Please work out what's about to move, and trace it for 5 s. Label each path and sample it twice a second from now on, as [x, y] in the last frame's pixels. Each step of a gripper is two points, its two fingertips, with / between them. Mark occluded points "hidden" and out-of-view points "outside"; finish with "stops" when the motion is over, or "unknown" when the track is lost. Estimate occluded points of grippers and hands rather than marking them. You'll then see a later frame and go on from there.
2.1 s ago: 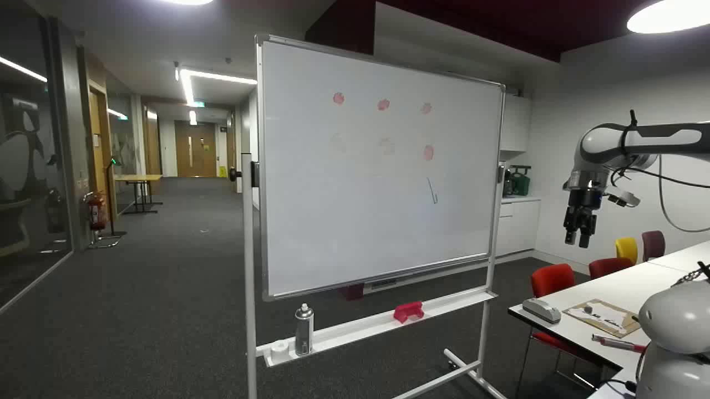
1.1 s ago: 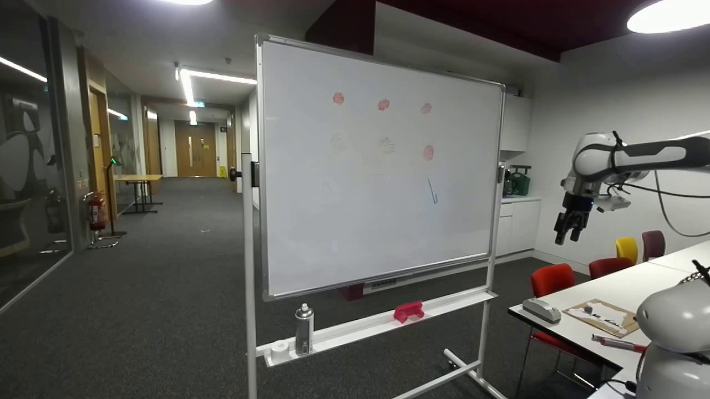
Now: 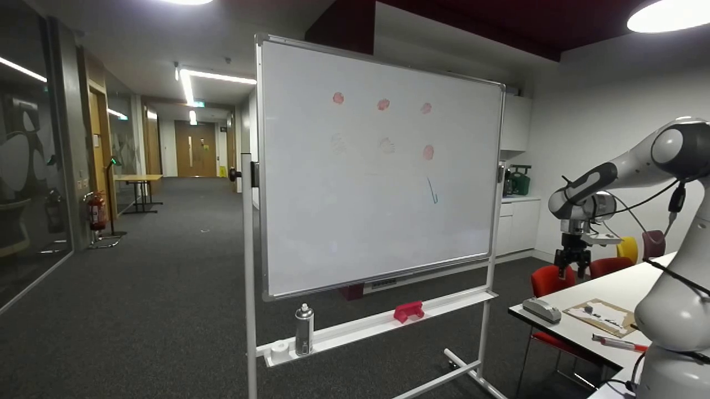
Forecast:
gripper: [581, 278]/[563, 279] [571, 274]/[553, 276] [572, 288]/[555, 292] [578, 294]/[562, 299] [574, 294]/[558, 299] [566, 295]/[552, 301] [560, 298]/[547, 302] [559, 296]/[546, 301] [558, 301]/[545, 307] [553, 302]/[539, 307] [550, 302]/[535, 306]

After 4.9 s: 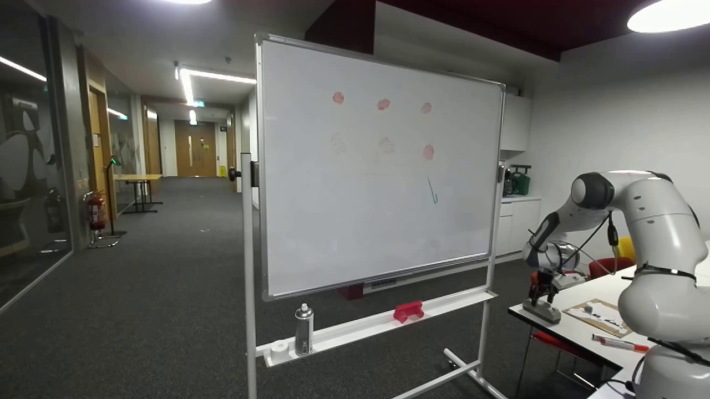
grey whiteboard eraser: [541, 310] [541, 310] [541, 310] [541, 310] [542, 310] [544, 305] [541, 294] [534, 289] [526, 284] stops
gripper: [549, 302]/[535, 306] [553, 304]/[540, 309] [552, 306]/[539, 312] [549, 305]/[536, 311] [546, 307]/[538, 311] [547, 303]/[539, 307] [544, 291]/[537, 295] [536, 284]/[529, 290] [532, 284]/[527, 291] [517, 273]/[511, 280] [526, 283]/[518, 288]

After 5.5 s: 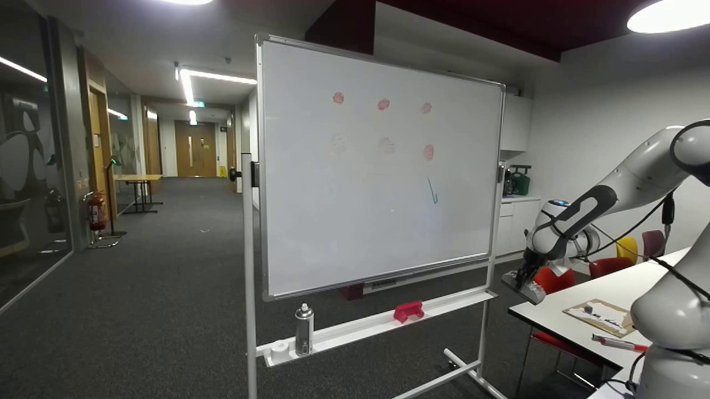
grey whiteboard eraser: [524, 287] [524, 287] [524, 287] [518, 284] [507, 273] [496, 246] [494, 229] [496, 223] stops
gripper: [526, 283]/[518, 289] [526, 283]/[518, 289] [526, 283]/[518, 289] [524, 283]/[516, 288] [508, 269]/[501, 275] [498, 240]/[491, 245] [494, 223]/[485, 228] [501, 218]/[493, 222] stops

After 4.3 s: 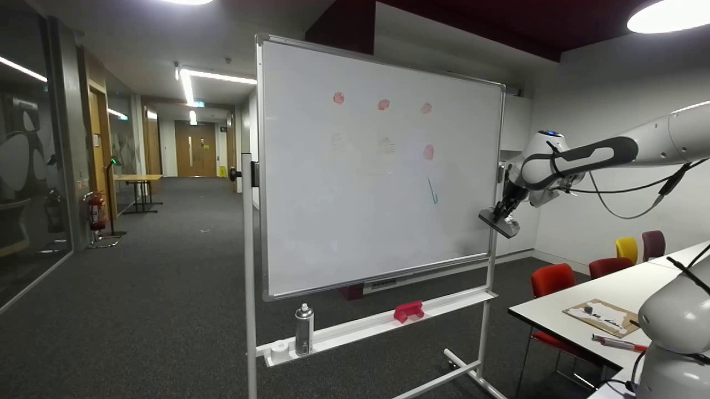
grey whiteboard eraser: [499, 223] [499, 223] [499, 223] [499, 223] [499, 223] [497, 222] [490, 221] [485, 217] [480, 206] [469, 193] [459, 189]
gripper: [502, 219]/[494, 223] [502, 219]/[494, 223] [502, 219]/[494, 223] [502, 219]/[494, 223] [502, 219]/[494, 223] [502, 219]/[494, 223] [498, 218]/[490, 223] [486, 212]/[479, 217] [484, 202]/[476, 208] [472, 189]/[464, 194] [463, 186]/[454, 191]

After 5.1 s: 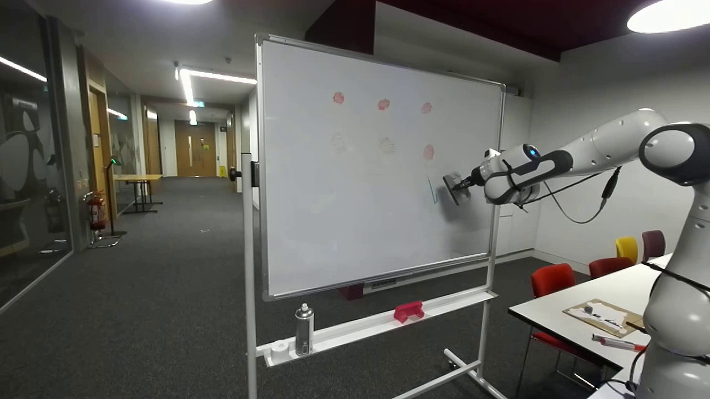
grey whiteboard eraser: [456, 188] [450, 185] [448, 185] [445, 190] [443, 191] [441, 189] [440, 189] [440, 190] [442, 196] stops
gripper: [461, 185]/[452, 190] [455, 182]/[446, 186] [453, 182]/[445, 186] [449, 187]/[441, 193] [450, 190]/[442, 195] [448, 187]/[440, 193] [442, 179]/[434, 185] [443, 184]/[434, 190] [448, 193]/[440, 200] [447, 196]/[439, 203] [443, 196]/[436, 204]

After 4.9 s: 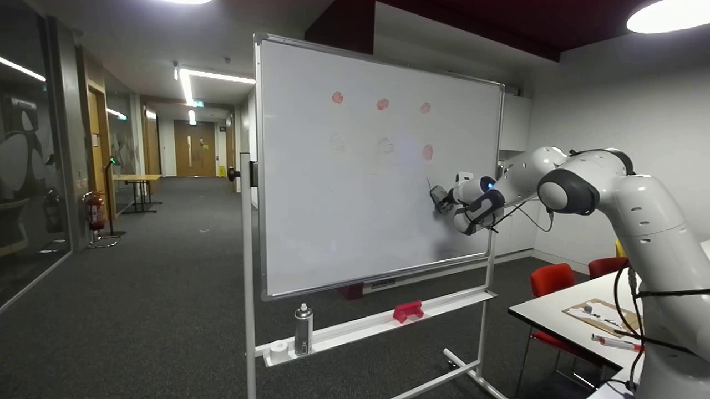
grey whiteboard eraser: [440, 199] [430, 200] [429, 197] [433, 192] [436, 187] [434, 190] [430, 196] [428, 187] [435, 186] [437, 188] [438, 191]
gripper: [445, 196]/[438, 204] [434, 198]/[426, 205] [434, 195]/[426, 203] [444, 181]/[435, 188] [444, 180]/[435, 187] [437, 192]/[429, 199] [434, 195]/[426, 203] [432, 183]/[424, 191] [440, 182]/[431, 189] [444, 189]/[435, 196] [443, 189]/[435, 196]

